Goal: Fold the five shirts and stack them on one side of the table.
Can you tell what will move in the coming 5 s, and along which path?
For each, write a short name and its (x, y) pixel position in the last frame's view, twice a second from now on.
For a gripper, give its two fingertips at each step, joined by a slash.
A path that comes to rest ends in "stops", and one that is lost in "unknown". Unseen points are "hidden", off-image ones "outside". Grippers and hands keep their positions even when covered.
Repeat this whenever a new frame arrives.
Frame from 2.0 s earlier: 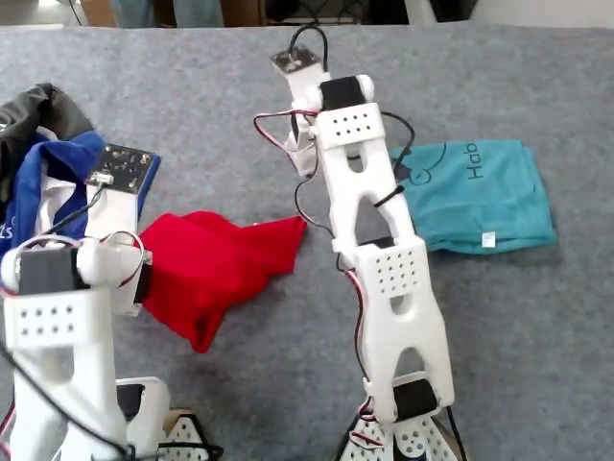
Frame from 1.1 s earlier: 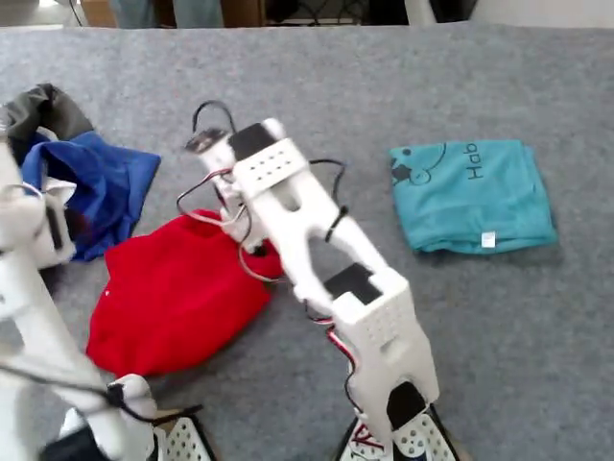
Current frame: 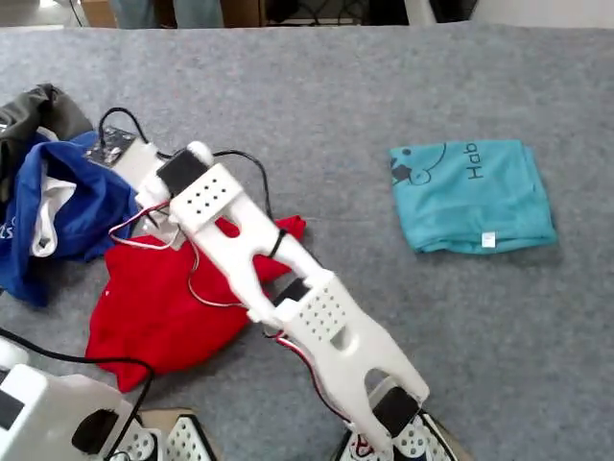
red t-shirt: (180, 295) (180, 295) (180, 295) (179, 297) (182, 296) (190, 287) (188, 288) (191, 284) (205, 261) (229, 240) (286, 237)
left gripper: outside outside outside outside outside outside (0, 323)/(12, 308) (0, 327)/(5, 317) (0, 326)/(5, 316) (30, 274)/(52, 258) (119, 207)/(156, 191)
right gripper: (173, 244)/(200, 221) (176, 248)/(198, 227) (180, 259)/(191, 248) (171, 269)/(179, 261) (183, 247)/(191, 241) (229, 198)/(239, 192) (194, 230)/(207, 221) (197, 228)/(207, 221) (252, 179)/(261, 175) (349, 165)/(358, 162) (464, 170)/(472, 170)

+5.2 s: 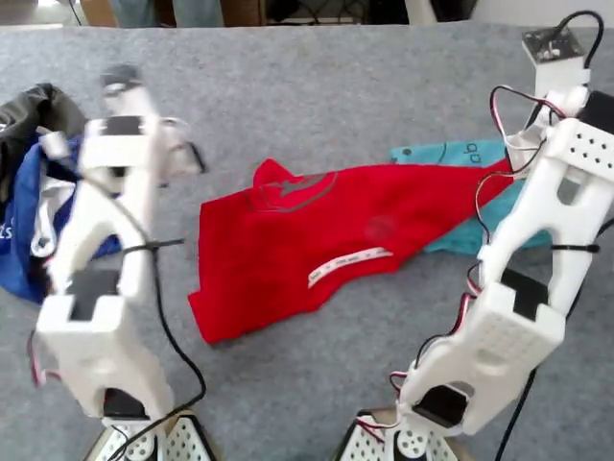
red t-shirt: (317, 237) (313, 237) (276, 210) (248, 199) (243, 198) (242, 199) (241, 204) (248, 222) (275, 242) stops
left gripper: (165, 184)/(205, 171) (240, 186)/(258, 185) (191, 146)/(200, 145) (132, 143)/(139, 141) (97, 136)/(114, 126) (67, 125)/(96, 105) outside outside (27, 184)/(59, 163) (163, 188)/(203, 179) (213, 250)/(236, 251)
right gripper: (509, 169)/(517, 172) (492, 165)/(500, 167) (432, 137)/(440, 136) (443, 134)/(463, 135) (390, 160)/(409, 159) (316, 191)/(329, 188) (291, 212)/(302, 208) (319, 242)/(330, 238) (364, 335)/(374, 328) (386, 279)/(397, 275) (403, 242)/(413, 238)

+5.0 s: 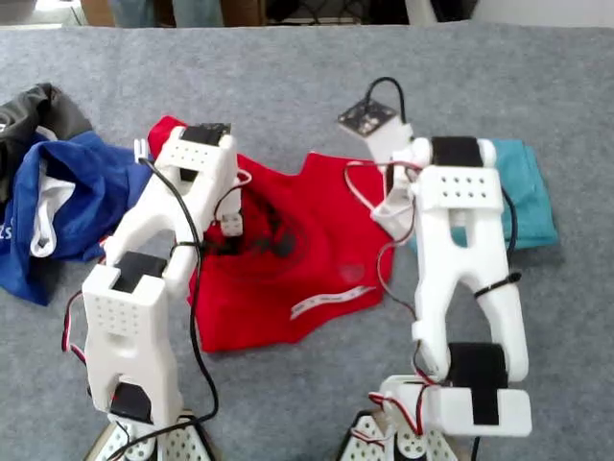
red t-shirt: (275, 244) (260, 259) (245, 275) stops
left gripper: (213, 250)/(236, 251) (184, 289)/(201, 291) (155, 328)/(165, 331) (127, 279)/(155, 279) (126, 203)/(167, 187) (128, 174)/(161, 147) (123, 176)/(150, 147) (132, 182)/(162, 156) (123, 181)/(149, 160) (125, 181)/(144, 168) (124, 181)/(138, 172)
right gripper: (403, 242)/(413, 238) (407, 210)/(418, 207) (411, 178)/(422, 177) (404, 175)/(416, 174) (394, 172)/(405, 170) (388, 173)/(400, 171) (386, 176)/(397, 174) (384, 177)/(395, 175) (384, 177)/(395, 175) (384, 177)/(395, 175) (374, 176)/(391, 174)

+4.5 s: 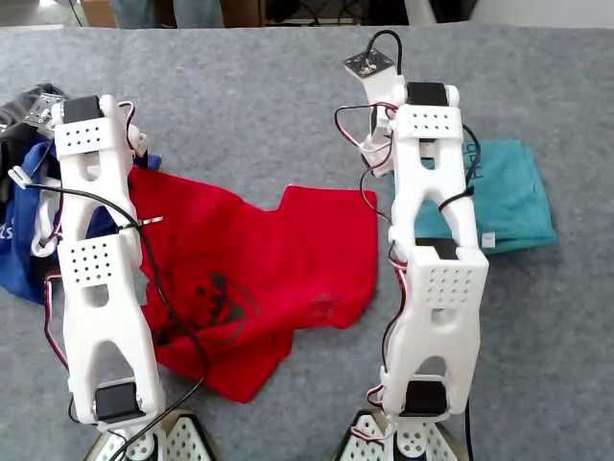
red t-shirt: (241, 276) (240, 276) (240, 277) (239, 277) (237, 277) (237, 277) (237, 277) (237, 277) (237, 277) (260, 270) (284, 264)
left gripper: (125, 181)/(144, 168) (124, 181)/(138, 172) (123, 181)/(131, 177) (116, 186)/(125, 182) (110, 190)/(118, 186) (107, 192)/(115, 188) (107, 192)/(115, 188) (107, 192)/(115, 188) (107, 192)/(115, 188) (72, 201)/(77, 199) (36, 210)/(38, 210)
right gripper: (384, 177)/(395, 175) (374, 176)/(391, 174) (365, 175)/(388, 173) (357, 177)/(383, 176) (350, 180)/(378, 178) (346, 185)/(375, 184) (343, 193)/(372, 190) (353, 194)/(366, 192) (346, 186)/(356, 184) (420, 161)/(435, 161) (493, 135)/(514, 138)

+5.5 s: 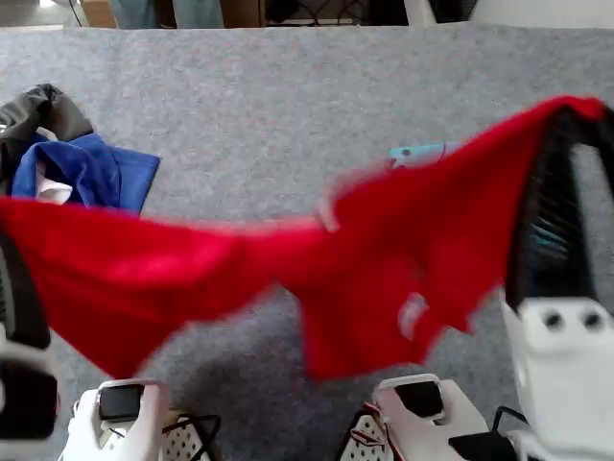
red t-shirt: (307, 257) (336, 261) (356, 228) (352, 256) (290, 226) (269, 208) (262, 197) (258, 196) (266, 224) (269, 242) (274, 245)
left gripper: (0, 219)/(0, 221) (2, 217)/(11, 215) (5, 264)/(15, 262) (10, 284)/(20, 282) (67, 162)/(78, 157) (94, 123)/(104, 119) (110, 113)/(119, 111) (94, 88)/(104, 86) (118, 159)/(128, 157) (129, 217)/(139, 217) (143, 265)/(152, 265)
right gripper: (566, 109)/(593, 115) (568, 17)/(589, 19) (582, 48)/(605, 53) (593, 72)/(612, 76) (434, 15)/(449, 16) (373, 2)/(385, 1) (347, 5)/(357, 3) (341, 12)/(350, 10) (349, 68)/(358, 66) (363, 108)/(373, 105) (382, 194)/(391, 190)

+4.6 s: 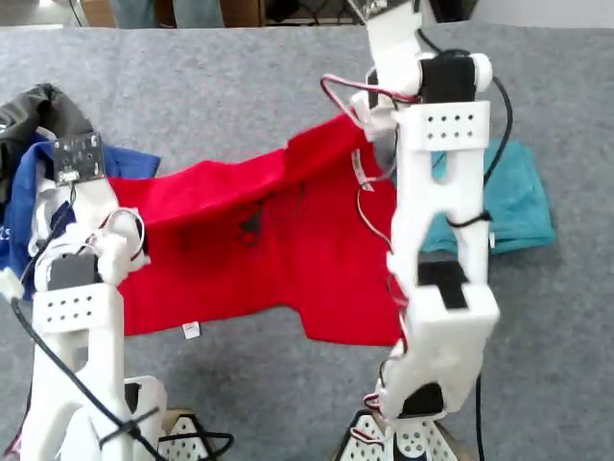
red t-shirt: (270, 245) (275, 245) (274, 249) (273, 253) (272, 256) (272, 258) (272, 258) (271, 258) (268, 257) stops
left gripper: (130, 229)/(140, 229) (146, 275)/(155, 275) (144, 287)/(153, 287) (142, 300)/(152, 300) (140, 312)/(150, 312) (135, 303)/(149, 304) (117, 270)/(132, 271) (113, 253)/(126, 253) (109, 245)/(120, 245) (87, 205)/(98, 202) (92, 189)/(105, 185)
right gripper: (366, 115)/(376, 112) (386, 213)/(395, 209) (390, 247)/(400, 243) (395, 281)/(404, 277) (399, 315)/(409, 311) (393, 321)/(405, 315) (392, 278)/(406, 273) (378, 231)/(391, 227) (367, 197)/(378, 195) (373, 179)/(384, 176) (363, 177)/(374, 174)

